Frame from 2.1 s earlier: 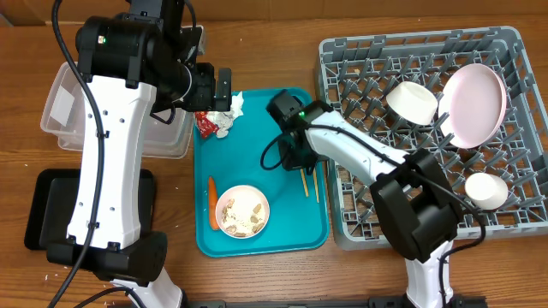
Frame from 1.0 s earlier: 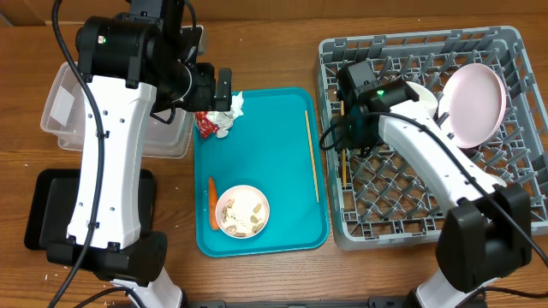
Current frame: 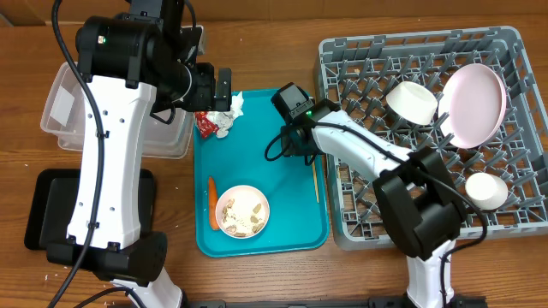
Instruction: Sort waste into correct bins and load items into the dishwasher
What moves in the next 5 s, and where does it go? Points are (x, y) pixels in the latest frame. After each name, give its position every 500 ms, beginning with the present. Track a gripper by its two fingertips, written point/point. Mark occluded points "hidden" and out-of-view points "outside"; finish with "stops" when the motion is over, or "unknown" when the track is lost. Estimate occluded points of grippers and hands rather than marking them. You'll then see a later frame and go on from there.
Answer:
wooden chopstick: (312, 157) (310, 159) (306, 162) (301, 166) (338, 126) (350, 129) (344, 149) stops
robot's left gripper: (181, 103)/(231, 100) (181, 103)/(231, 100) (181, 103)/(231, 100) (181, 103)/(231, 100) (181, 103)/(231, 100) (181, 103)/(231, 100) (183, 103)/(232, 101) (184, 141)/(230, 139) (225, 194)/(259, 197) (260, 205)/(278, 212) (269, 210)/(274, 212)
robot's right gripper: (292, 146)/(310, 145) (295, 151)/(313, 149) (292, 145)/(313, 143) (300, 155)/(300, 155) (326, 101)/(327, 101) (350, 131)/(351, 131) (318, 128)/(359, 125) (309, 123)/(351, 126) (326, 113)/(368, 124) stops

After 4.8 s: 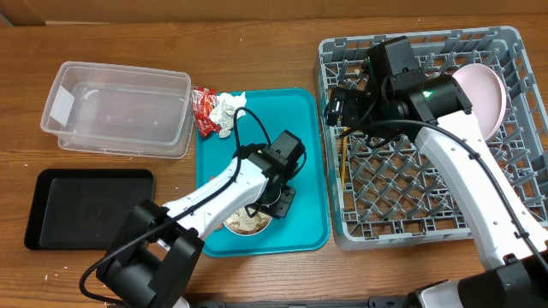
small pink bowl: (247, 210) (244, 195) (212, 181) (160, 170) (114, 183) (103, 187) (98, 173) (98, 170) (105, 167) (169, 143) (269, 104)
rice and peanut scraps: (247, 212) (244, 199) (212, 184) (159, 175) (113, 196) (111, 217) stops
robot's left gripper: (267, 206)/(278, 211) (265, 205)/(266, 205) (253, 205)/(253, 205) (180, 162)/(180, 162) (128, 174)/(128, 173) (106, 175)/(106, 175) (102, 168)/(102, 168) (101, 167)/(101, 167) (104, 166)/(104, 166) (160, 141)/(160, 141) (297, 91)/(297, 91)
robot's right gripper: (327, 113)/(368, 124) (327, 114)/(368, 124) (325, 115)/(366, 126) (325, 117)/(367, 128) (326, 118)/(367, 128) (326, 118)/(367, 129) (326, 118)/(367, 129) (326, 118)/(367, 129) (326, 118)/(367, 129) (331, 112)/(373, 124) (419, 78)/(458, 107)

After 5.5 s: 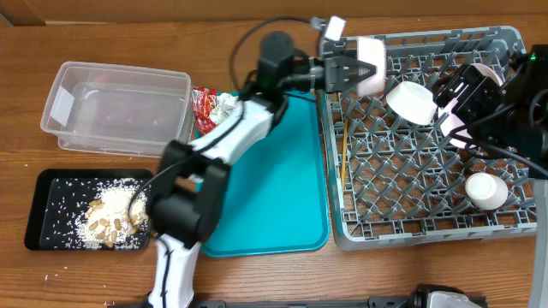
small pink bowl: (370, 66) (372, 76) (363, 80) (355, 90) (350, 101) stops
orange carrot: hidden hidden hidden hidden (207, 205) (207, 205) (207, 205) (211, 207) (214, 212) (202, 188) (216, 156)
robot's left gripper: (378, 70)/(378, 70) (379, 72)/(379, 72) (376, 83)/(379, 78) (367, 93)/(374, 77) (331, 90)/(344, 64) (245, 113)/(279, 98) (206, 160)/(241, 155) (203, 208)/(228, 201) (210, 214)/(221, 210) (199, 185)/(210, 183) (150, 181)/(150, 180)
robot's right gripper: (434, 88)/(470, 122) (433, 90)/(470, 123) (433, 90)/(470, 123) (433, 91)/(470, 123) (433, 91)/(470, 123) (426, 89)/(465, 118) (375, 103)/(418, 115) (365, 106)/(407, 119) stops

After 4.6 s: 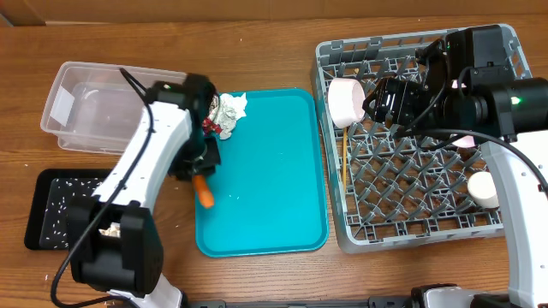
orange carrot: (199, 181) (221, 150) hidden hidden hidden hidden (223, 144) (235, 159) (230, 158) (190, 166) (152, 185)
small twisted white tissue: (225, 122) (225, 122) hidden hidden hidden hidden hidden (244, 128) stops
robot's left gripper: (188, 179)/(201, 176) (150, 182)/(154, 179) (206, 149)/(244, 141) (218, 129)/(249, 133) (225, 139)/(247, 147) (225, 122)/(250, 134) (227, 137)/(246, 148) (234, 157)/(241, 160) (228, 157)/(235, 159) (182, 160)/(190, 160) (146, 187)/(153, 183)

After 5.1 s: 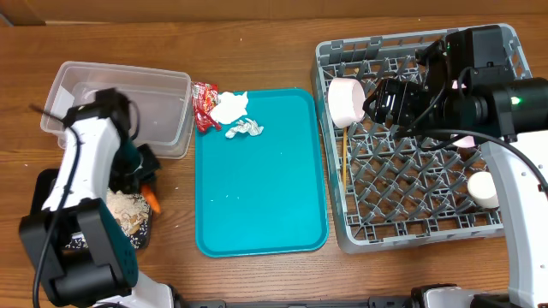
orange carrot: (144, 188) (139, 199) (133, 209) (130, 216) (130, 216) (130, 216) (130, 216) (130, 216) (130, 216) hidden hidden
small twisted white tissue: (244, 128) (244, 128) (244, 128) (244, 128) (244, 128) (244, 128) (240, 141) (229, 147) (205, 126) (181, 129) (173, 130)
robot's left gripper: (141, 192)/(148, 188) (123, 216)/(132, 207) (99, 186)/(129, 151) (220, 96)/(260, 99) (248, 100)/(281, 109) (245, 117)/(273, 125) (245, 124)/(263, 129) (246, 146)/(246, 146) (209, 106)/(209, 106) (162, 110)/(193, 102) (227, 82)/(267, 88)

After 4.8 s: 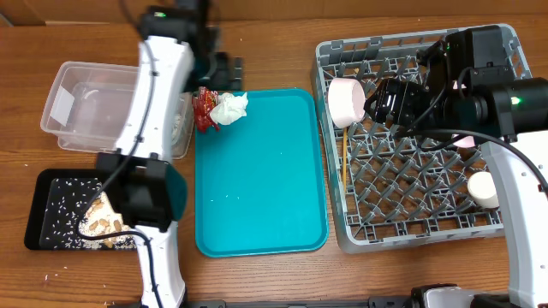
crumpled white napkin: (229, 109) (229, 109) (229, 110) (220, 120) (197, 123) (164, 123) (138, 122) stops
robot's left gripper: (202, 87)/(244, 86) (220, 92)/(255, 95) (229, 100)/(255, 105) (234, 125)/(234, 125) (161, 89)/(168, 88) (164, 104)/(184, 101) (213, 95)/(246, 104) (211, 118)/(226, 122) (226, 128)/(226, 128) (193, 85)/(193, 85) (156, 92)/(156, 92)

